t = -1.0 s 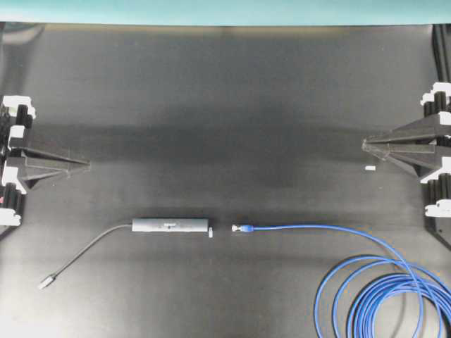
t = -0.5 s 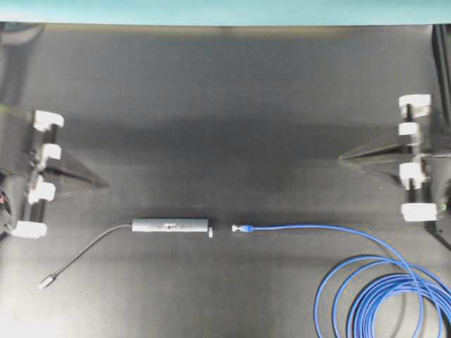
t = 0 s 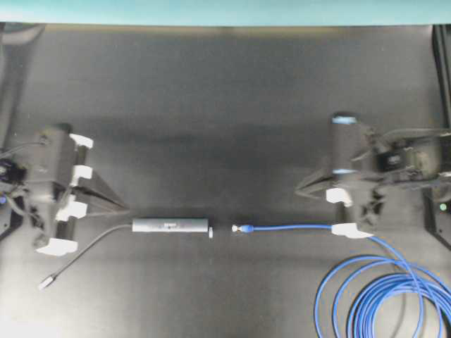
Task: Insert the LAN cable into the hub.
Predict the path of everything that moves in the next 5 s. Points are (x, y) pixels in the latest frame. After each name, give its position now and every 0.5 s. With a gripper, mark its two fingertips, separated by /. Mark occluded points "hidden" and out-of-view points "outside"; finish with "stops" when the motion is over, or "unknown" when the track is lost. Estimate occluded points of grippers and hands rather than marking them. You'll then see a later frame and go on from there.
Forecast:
blue LAN cable plug: (242, 228) (242, 228) (242, 228) (242, 228) (242, 228) (242, 228) (242, 228) (242, 228) (242, 228) (240, 226) (229, 223)
robot's left gripper: (139, 203)/(139, 208) (170, 193)/(163, 239) (173, 196)/(168, 235) (175, 206)/(172, 242) (185, 215)/(183, 242) (191, 218)/(190, 233) (190, 209)/(189, 225) (190, 211)/(190, 227) (187, 215)/(187, 232) (189, 214)/(188, 232) (195, 213)/(193, 231)
robot's right gripper: (295, 189)/(295, 183) (278, 222)/(276, 177) (268, 232)/(264, 184) (268, 232)/(266, 184) (271, 233)/(269, 186) (278, 234)/(275, 188) (261, 243)/(259, 200) (247, 247)/(246, 207) (247, 239)/(246, 215) (244, 232)/(244, 221) (233, 229)/(233, 218)

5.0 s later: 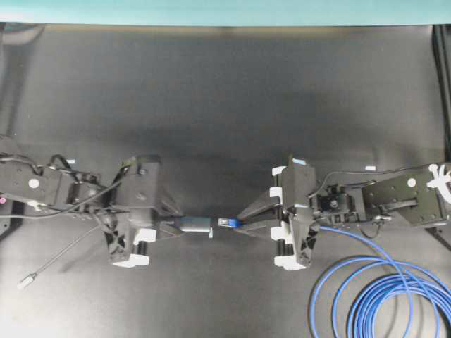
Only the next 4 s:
silver USB hub: (171, 223) (177, 224) (181, 219) (182, 221) (181, 221) (180, 222) (179, 221) (177, 219) (176, 218)
blue LAN cable plug: (229, 223) (231, 227) (229, 228) (227, 227) (225, 226) (224, 226) (222, 224) (220, 222) (218, 221)
robot's left gripper: (195, 213)/(193, 231) (204, 216)/(202, 234) (208, 211)/(206, 229) (210, 213)/(208, 231) (210, 214)/(208, 231) (210, 214)/(208, 231) (213, 213)/(212, 231) (217, 211)/(215, 229) (199, 213)/(197, 230)
robot's right gripper: (234, 229)/(233, 218) (234, 233)/(234, 221) (232, 234)/(232, 222) (231, 231)/(230, 219) (227, 229)/(226, 218) (225, 229)/(225, 218) (223, 227)/(223, 216) (219, 226)/(219, 214) (229, 222)/(230, 211)

